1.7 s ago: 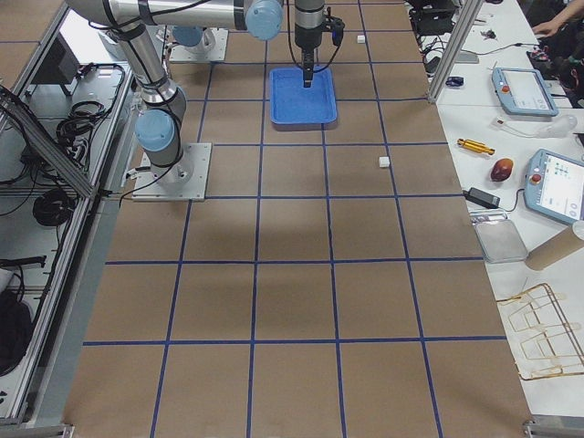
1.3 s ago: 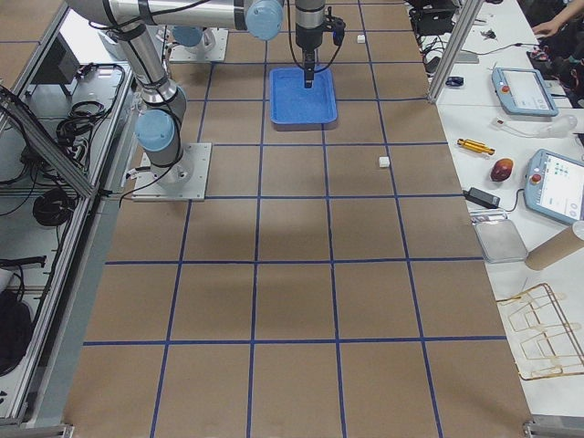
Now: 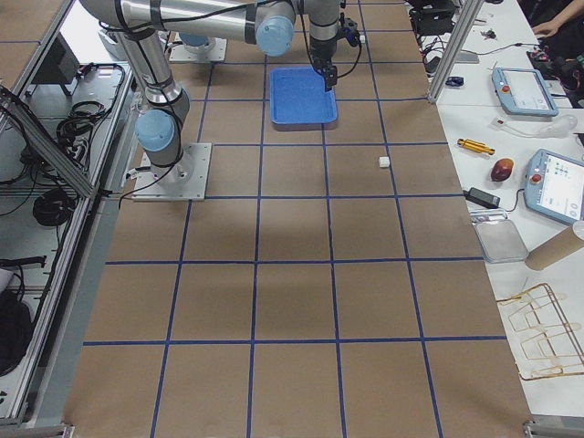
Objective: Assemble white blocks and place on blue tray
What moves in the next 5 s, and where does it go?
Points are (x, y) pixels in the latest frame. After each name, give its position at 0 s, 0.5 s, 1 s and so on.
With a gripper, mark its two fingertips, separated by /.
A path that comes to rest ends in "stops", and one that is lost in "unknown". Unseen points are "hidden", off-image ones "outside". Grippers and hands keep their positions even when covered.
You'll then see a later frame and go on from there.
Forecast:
white block: (361, 38) (361, 38) (361, 38) (361, 38) (361, 38) (361, 38) (361, 38) (355, 37) (348, 36) (328, 50) (315, 69)
robot's left gripper: (356, 2)/(343, 10) (365, 14)/(349, 17) (372, 24)/(355, 24) (370, 35)/(353, 34) (366, 37)/(350, 36) (365, 38)/(351, 38) (363, 39)/(356, 39) (366, 35)/(359, 35) (351, 36)/(344, 36) (331, 49)/(323, 48) (317, 72)/(310, 71)
robot's right gripper: (318, 71)/(328, 91) (331, 89)/(349, 106) (343, 107)/(365, 121) (359, 124)/(382, 134) (367, 137)/(390, 144) (372, 144)/(394, 150) (378, 152)/(400, 154) (378, 156)/(399, 157) (376, 160)/(397, 161) (374, 161)/(393, 162) (377, 161)/(389, 161)

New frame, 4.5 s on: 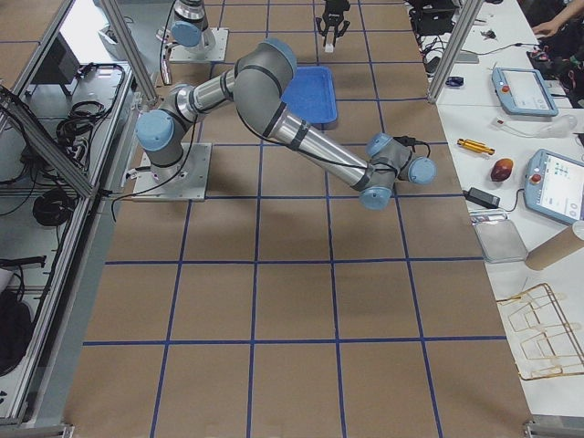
white block: (329, 47) (316, 68) (310, 77) (305, 83) (301, 87) hidden hidden hidden hidden hidden hidden
robot's left gripper: (332, 48)/(325, 47) (318, 70)/(310, 70) (310, 81)/(303, 80) (305, 84)/(298, 84) (304, 87)/(296, 86) (305, 88)/(294, 87) (312, 85)/(293, 83) (311, 83)/(299, 81) (304, 83)/(304, 83) stops
robot's right gripper: (374, 161)/(393, 162) (377, 161)/(389, 161) (380, 160)/(389, 160) (384, 150)/(393, 151) (373, 127)/(382, 128) (348, 111)/(358, 111) (323, 104)/(332, 104) (309, 99)/(317, 97) (299, 95)/(307, 94) (296, 94)/(304, 93) (300, 99)/(309, 98)

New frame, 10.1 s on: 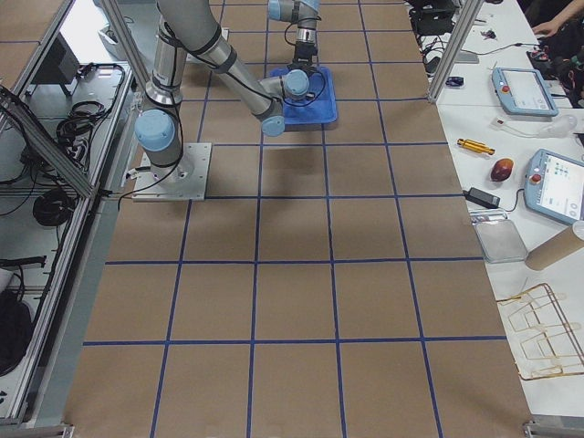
robot's left gripper: (299, 89)/(298, 89) (299, 89)/(298, 89) (299, 89)/(298, 89) (300, 88)/(299, 88) (300, 89)/(299, 89) (300, 89)/(299, 89) (300, 89)/(299, 89) (300, 90)/(298, 89) (300, 89)/(298, 89) (312, 83)/(298, 82) (325, 65)/(306, 64)
robot's right gripper: (292, 96)/(302, 97) (296, 91)/(306, 93) (299, 85)/(310, 88) (315, 81)/(324, 88) (322, 77)/(328, 87) (320, 76)/(325, 88) (317, 80)/(319, 93) (310, 79)/(309, 94) (306, 72)/(303, 92) (299, 67)/(294, 86) (294, 61)/(290, 79)

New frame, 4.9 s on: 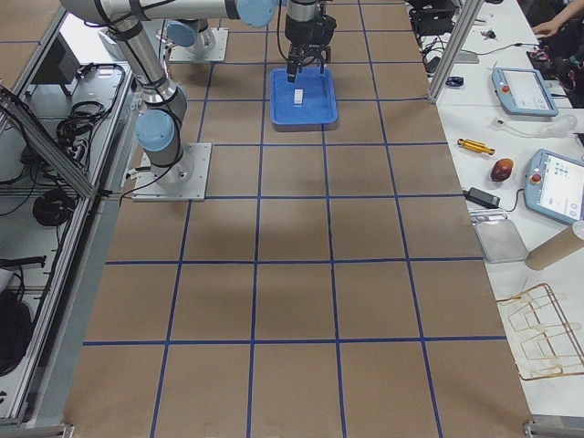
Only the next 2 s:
robot's left gripper: (322, 71)/(303, 70) (336, 36)/(318, 37) (335, 5)/(323, 9) outside outside

